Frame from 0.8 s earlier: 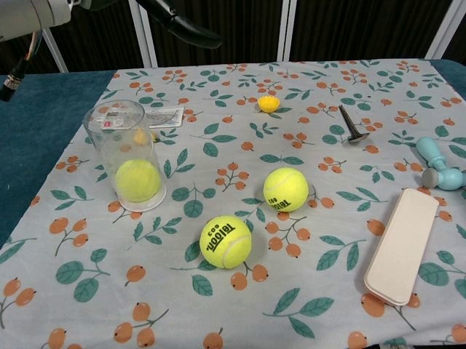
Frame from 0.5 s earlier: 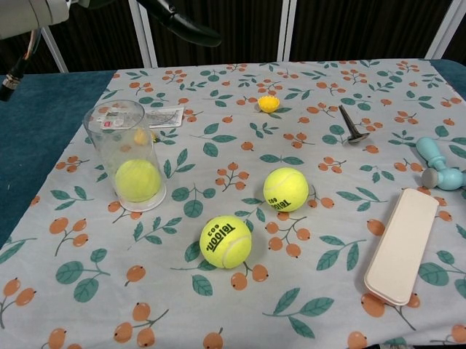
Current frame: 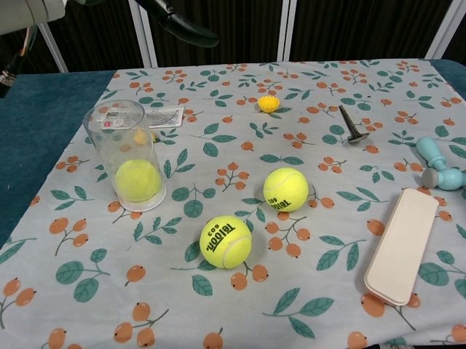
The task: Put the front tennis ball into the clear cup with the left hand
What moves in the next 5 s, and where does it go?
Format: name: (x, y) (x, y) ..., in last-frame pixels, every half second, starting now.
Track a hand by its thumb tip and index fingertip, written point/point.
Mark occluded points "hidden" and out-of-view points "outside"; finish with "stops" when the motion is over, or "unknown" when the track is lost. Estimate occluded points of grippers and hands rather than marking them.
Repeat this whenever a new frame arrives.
yellow tennis ball: (226, 241) (226, 241) (226, 241) (226, 241) (226, 241) (226, 241) (224, 240) (230, 208) (238, 143) (207, 60) (120, 32)
five-fingered robot hand: (217, 42)/(277, 0) (208, 63)/(271, 0) (183, 160)/(273, 42) (189, 236)/(281, 132) (192, 270)/(275, 180) (202, 286)/(277, 204) (215, 271)/(263, 225) (230, 233)/(263, 201) (243, 166)/(273, 132) (213, 81)/(246, 45) (125, 55)/(161, 23)

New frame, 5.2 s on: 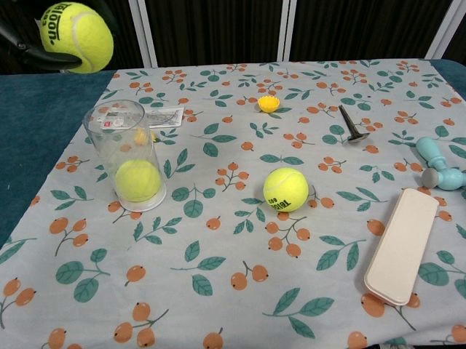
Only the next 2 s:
yellow tennis ball: (76, 38) (94, 81) (110, 115) (126, 150) (127, 149)
five-fingered robot hand: (81, 62)/(118, 33) (95, 103)/(131, 76) (94, 116)/(145, 67) (54, 111)/(115, 27) (9, 97)/(62, 0)

